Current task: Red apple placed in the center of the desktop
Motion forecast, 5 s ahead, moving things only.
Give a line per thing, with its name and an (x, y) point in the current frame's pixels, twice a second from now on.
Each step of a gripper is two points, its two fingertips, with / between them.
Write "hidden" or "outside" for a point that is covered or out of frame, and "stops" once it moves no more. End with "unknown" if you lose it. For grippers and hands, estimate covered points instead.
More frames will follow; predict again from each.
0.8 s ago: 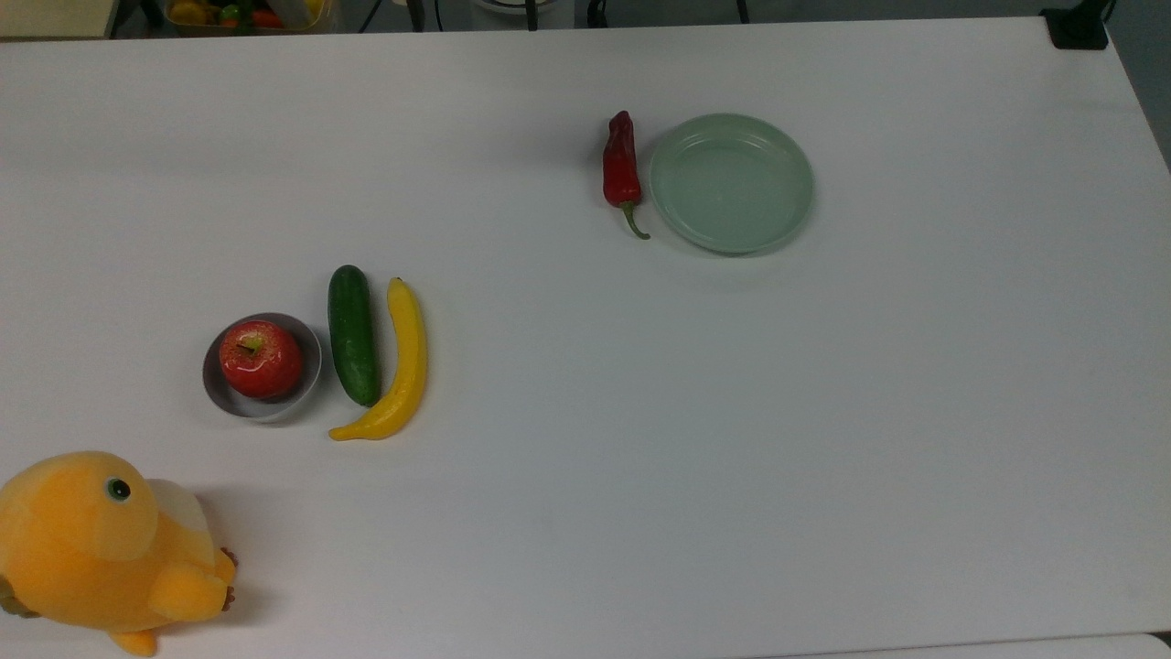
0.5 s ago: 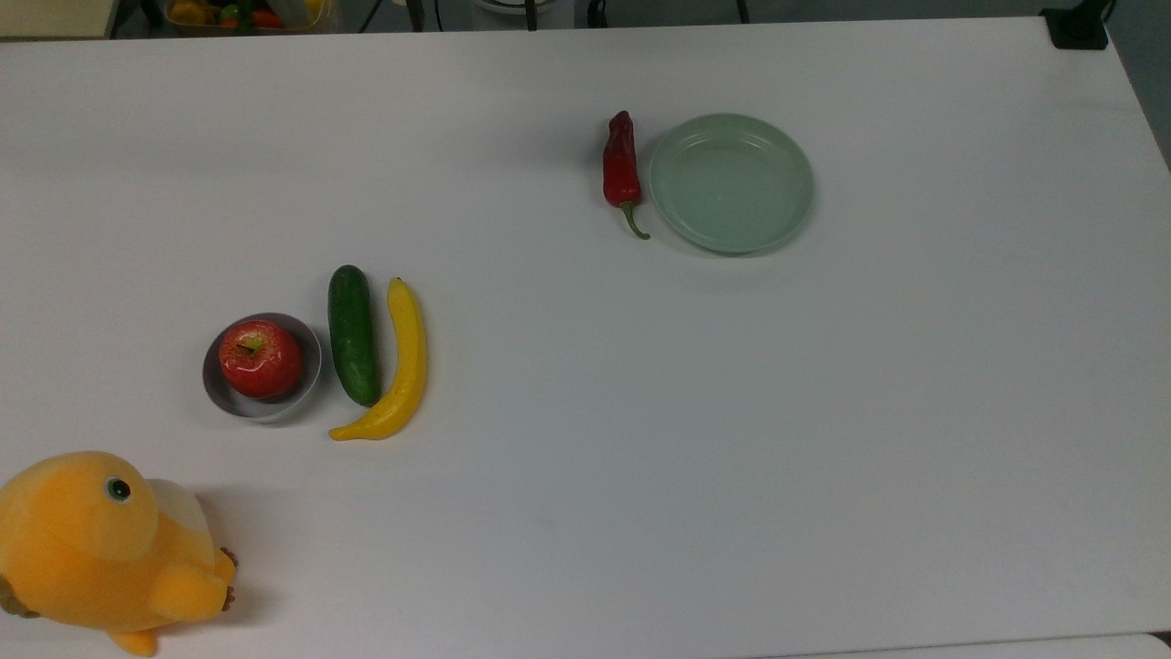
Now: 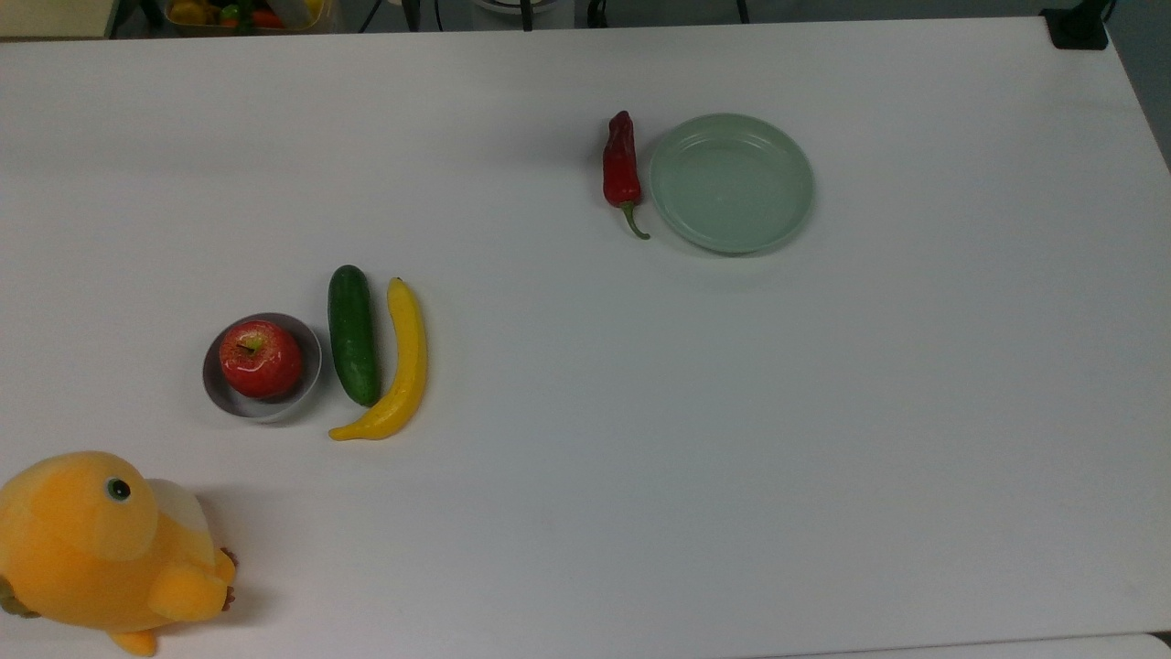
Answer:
red apple: (260, 361) (260, 361) (260, 361) (260, 361) (260, 361) (260, 361) (258, 361) (253, 358) (241, 326) (308, 188) (404, 130)
gripper: (419, 27)/(522, 27) (411, 26)/(514, 27) (388, 43)/(491, 42) (256, 136)/(365, 131) (191, 266)/(295, 261) (207, 341)/(301, 336) (213, 356)/(299, 349) (220, 368)/(287, 363) (195, 340)/(265, 337) (271, 187)/(344, 178) (379, 119)/(443, 104)

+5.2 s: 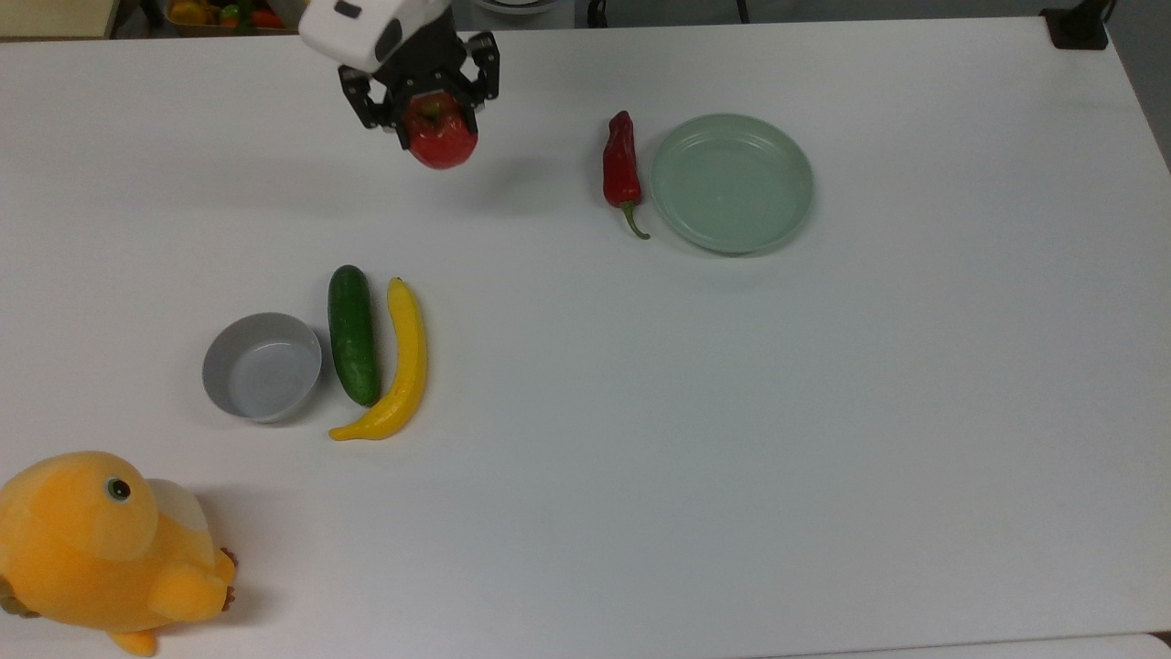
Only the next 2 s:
red apple: (439, 132) (455, 192) (458, 220) stops
gripper: (407, 142)/(468, 128) (428, 203)/(484, 191) (428, 239)/(487, 227) (412, 231)/(492, 221) (376, 119)/(473, 123)

